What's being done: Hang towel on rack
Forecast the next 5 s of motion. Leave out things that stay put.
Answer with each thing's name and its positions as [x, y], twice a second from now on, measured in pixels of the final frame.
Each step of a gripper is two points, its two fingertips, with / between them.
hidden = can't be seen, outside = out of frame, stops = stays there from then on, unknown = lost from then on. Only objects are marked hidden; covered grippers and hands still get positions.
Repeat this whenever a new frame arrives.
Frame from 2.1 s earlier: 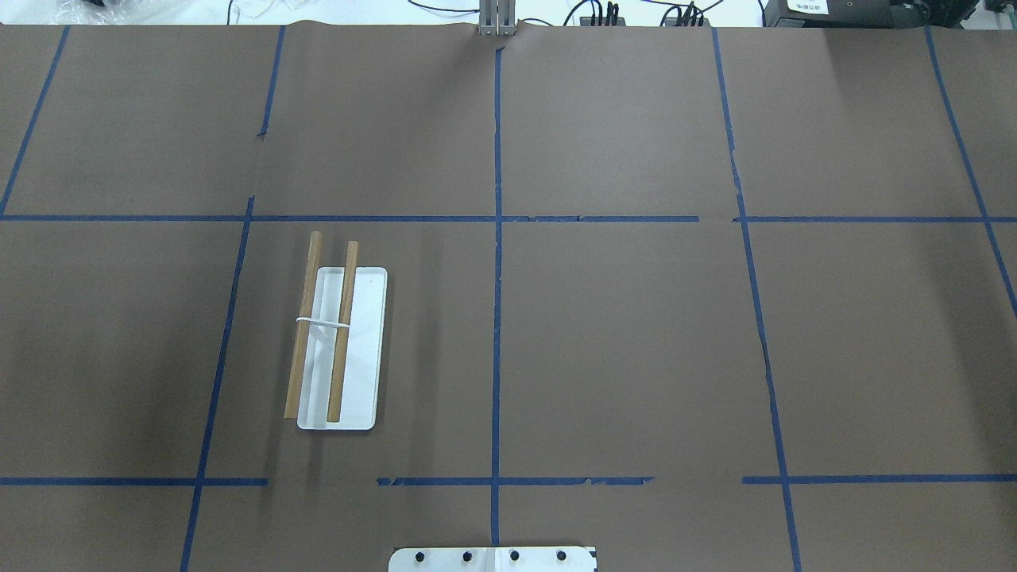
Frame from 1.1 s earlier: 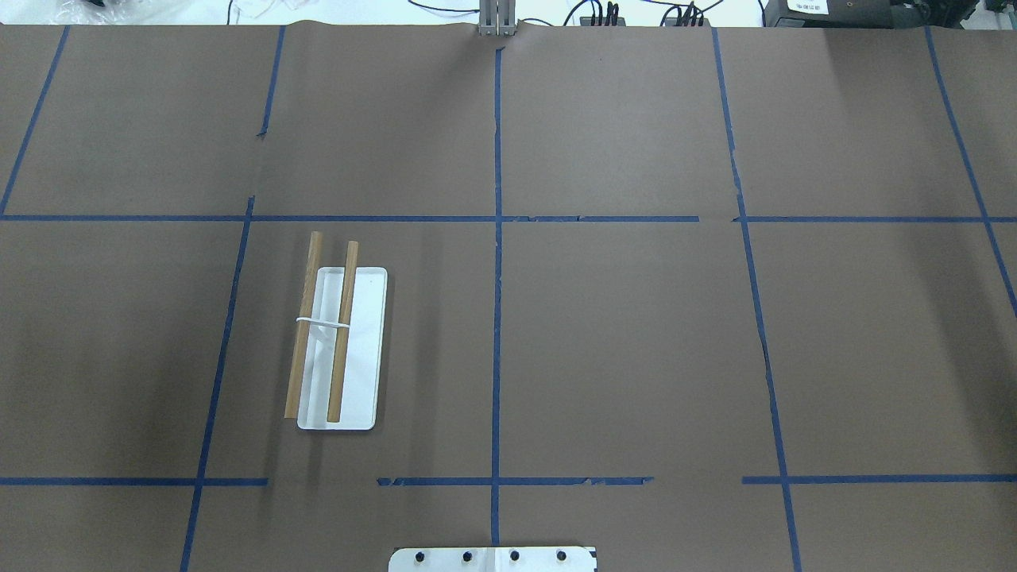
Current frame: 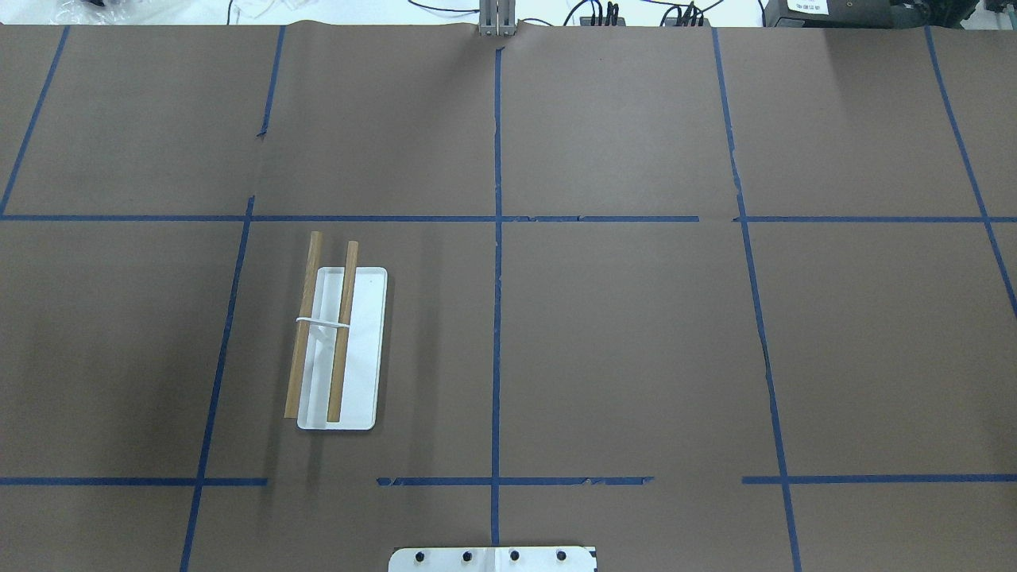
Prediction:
purple towel: hidden hidden hidden [1014, 205] [974, 167] [873, 116] [773, 64] [653, 82] [534, 119] [493, 131] [486, 134]
robot's left gripper: outside outside outside outside outside outside outside [21, 90]/[67, 74] [151, 109]/[190, 74] [268, 153]/[308, 106] [332, 165]/[369, 116]
robot's right gripper: outside outside outside outside outside [955, 68]/[959, 70] [798, 54]/[802, 57] [644, 84]/[647, 89] [529, 134]/[533, 140] [500, 130]/[503, 137] [493, 138]/[496, 144]

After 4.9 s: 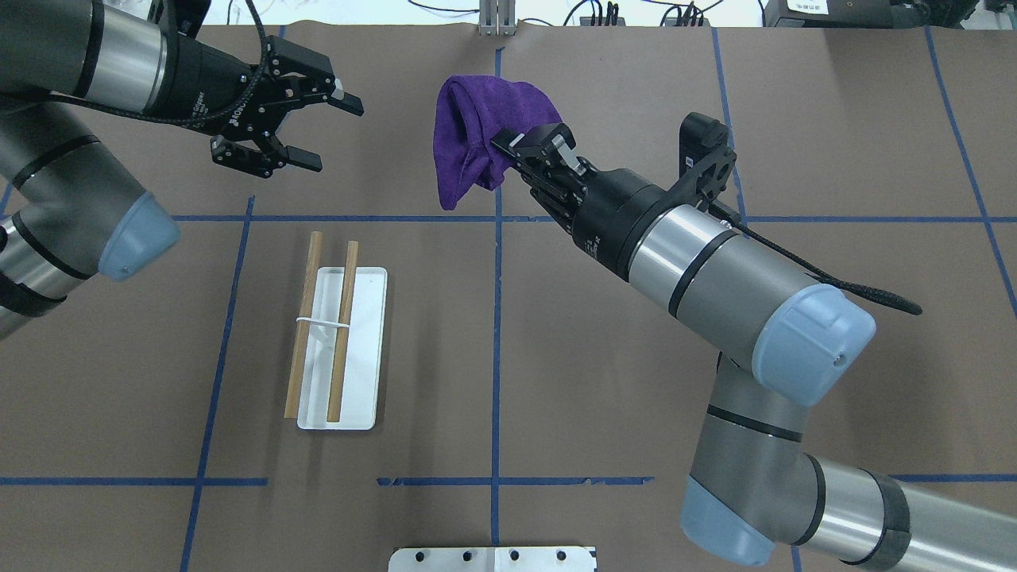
purple towel: [486, 133] [485, 136] [485, 130] [482, 134] [480, 136] [479, 138] [478, 138] [475, 145] [469, 153] [464, 159] [465, 165]
robot's left gripper: [323, 162]/[361, 112] [370, 186]/[405, 141] [397, 193]/[429, 150] [407, 189]/[440, 144] [412, 194]/[446, 150] [420, 196]/[452, 156] [423, 195]/[456, 154] [426, 193]/[457, 154] [425, 191]/[456, 152] [426, 190]/[457, 150] [437, 181]/[451, 163]
robot's right gripper: [495, 136]/[497, 143] [491, 139]/[494, 145] [492, 134]/[495, 140] [491, 138]/[493, 144] [484, 137]/[486, 143] [481, 134]/[483, 141] [477, 140]/[479, 147] [471, 150]/[473, 157] [468, 163]/[470, 170] [463, 171]/[465, 177] [463, 170]/[465, 177]

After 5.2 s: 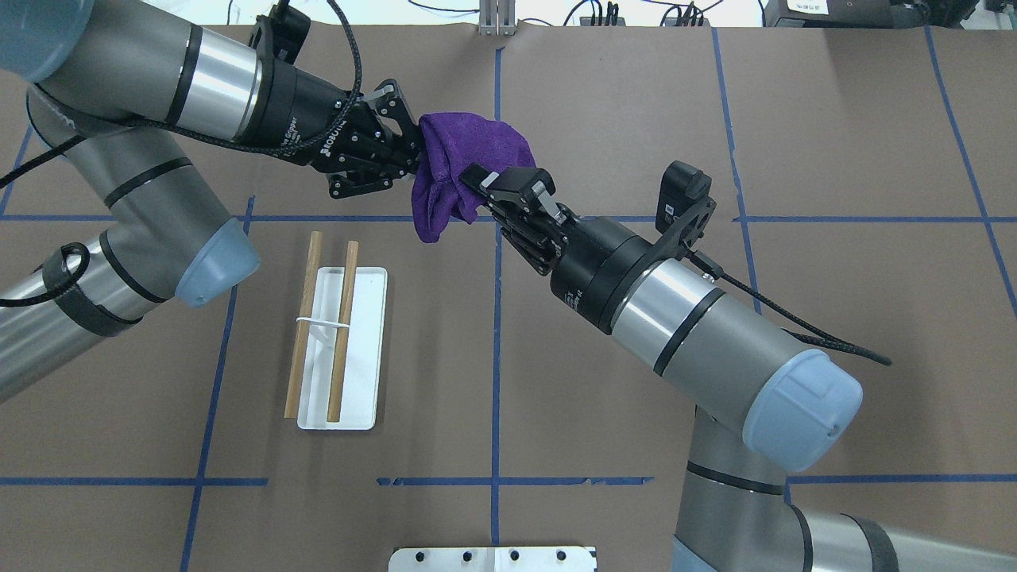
purple towel: [466, 167] [450, 211] [435, 254] [437, 244] [442, 233] [443, 201] [432, 183] [416, 262] [375, 293] [324, 303] [295, 316]
robot's left gripper: [443, 173]/[444, 172] [443, 171]/[443, 171] [439, 167]/[439, 167] [432, 157]/[432, 157] [437, 145]/[438, 145] [438, 71]/[438, 70] [415, 61]/[416, 60] [388, 151]/[389, 150] [276, 215]/[277, 214] [158, 216]/[159, 215] [122, 212]/[124, 212]
robot's right gripper: [463, 170]/[465, 177] [465, 166]/[471, 182] [473, 166]/[496, 215] [516, 188]/[549, 230] [606, 98]/[657, 139] [693, 74]/[758, 101] [784, 63]/[861, 72] [895, 81]/[983, 67] [977, 121]/outside [1003, 141]/outside [1010, 148]/outside

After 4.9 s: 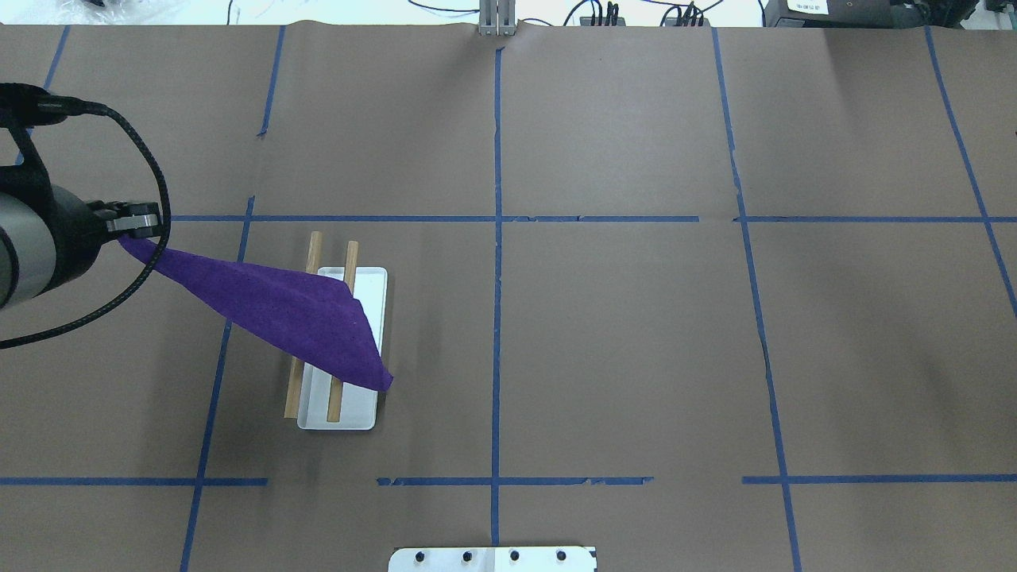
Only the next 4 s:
purple towel: [283, 311] [334, 331] stops
robot's left gripper: [122, 212]/[123, 212] [93, 217]/[147, 216] [19, 182]/[125, 203] outside/[42, 133] outside outside outside stops
robot's right gripper: [1010, 146]/outside outside outside outside outside stops

